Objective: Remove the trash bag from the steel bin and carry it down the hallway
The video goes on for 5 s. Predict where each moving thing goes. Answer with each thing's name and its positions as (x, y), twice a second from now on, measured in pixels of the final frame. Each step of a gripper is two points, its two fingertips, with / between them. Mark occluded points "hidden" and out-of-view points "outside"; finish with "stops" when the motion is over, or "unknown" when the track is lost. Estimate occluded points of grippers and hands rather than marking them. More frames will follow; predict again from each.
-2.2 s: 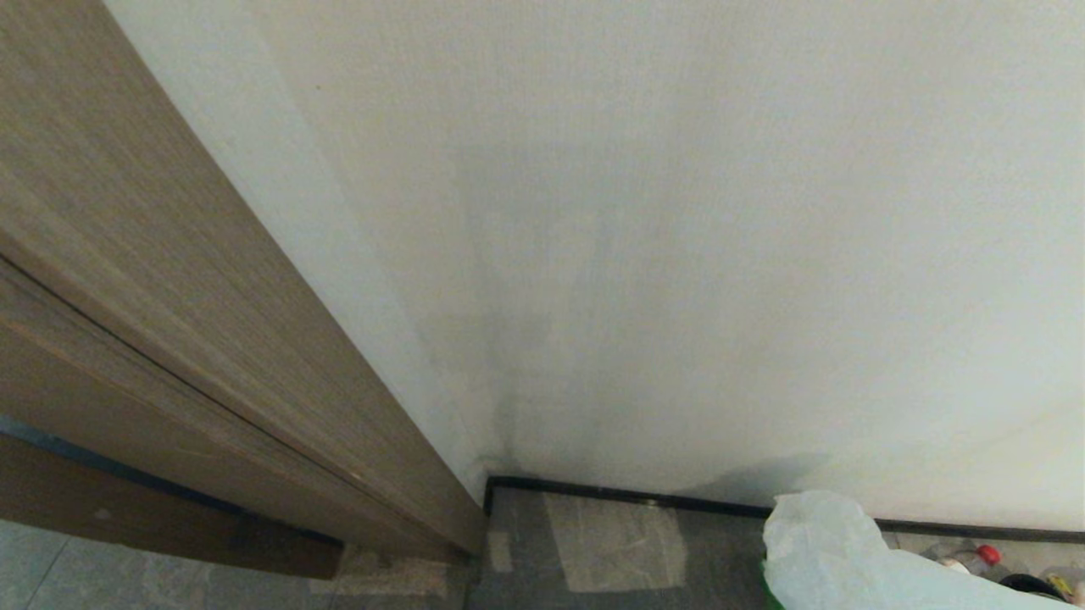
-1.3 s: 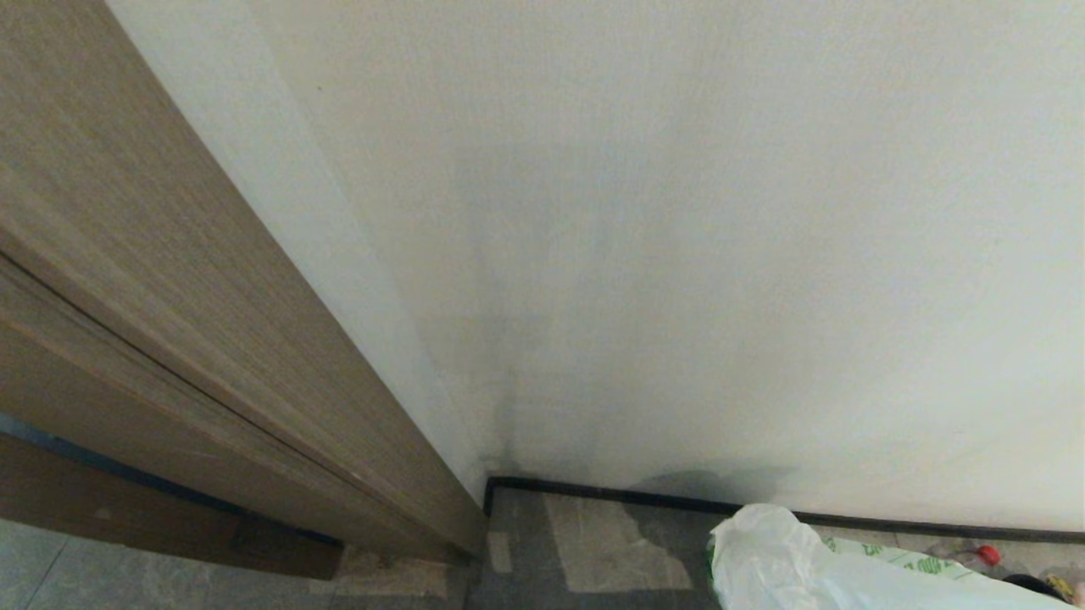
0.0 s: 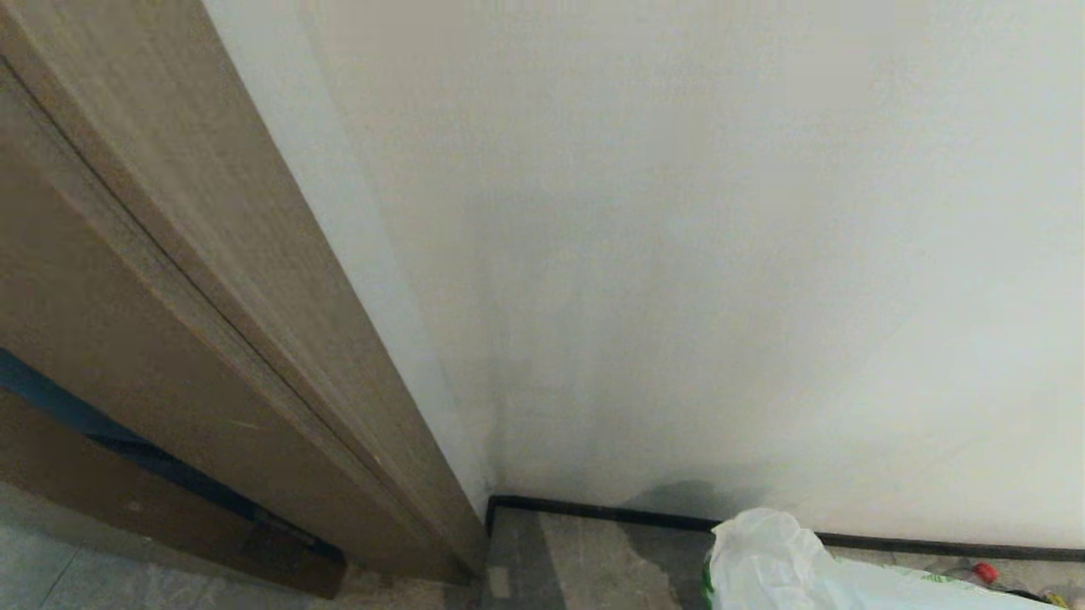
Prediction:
white plastic trash bag: (814, 574) (824, 581) (817, 585) (820, 573) (827, 569) (820, 573) (853, 566) (837, 559) (814, 556) (806, 549) (743, 554)
robot's right gripper: outside outside outside outside outside outside outside (1014, 567)/(1017, 566) (962, 574)/(1016, 548) (978, 509)/(1066, 471) (1068, 533)/outside

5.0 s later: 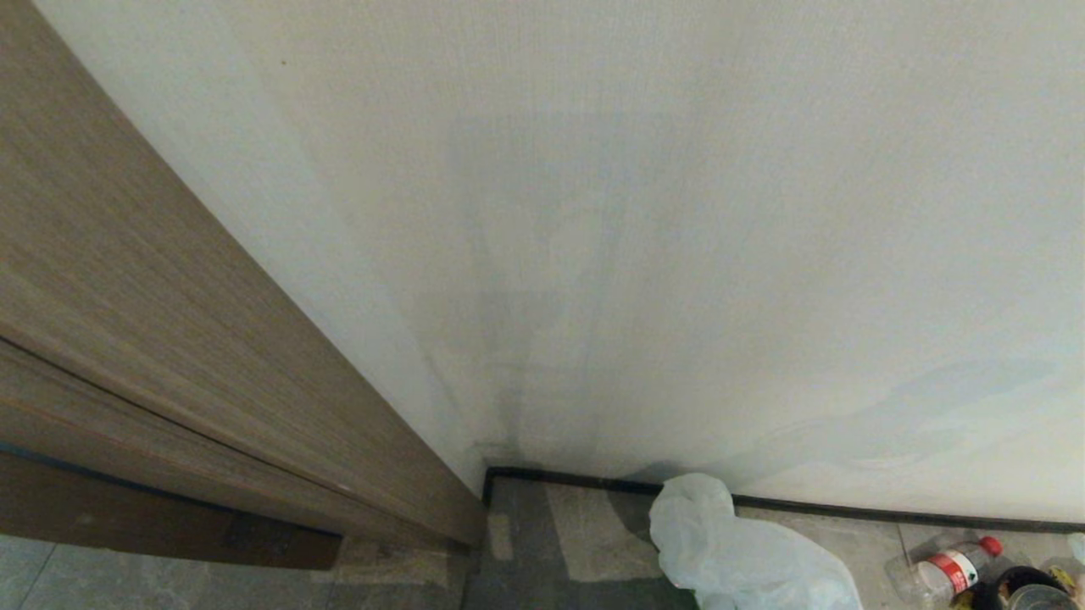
white plastic trash bag: (743, 554) (733, 555) (723, 555) (715, 556) (714, 556) (714, 556) (714, 556) (712, 557) (709, 560) (701, 566) (688, 573)
robot's right gripper: (1068, 533)/outside outside outside outside outside outside stops

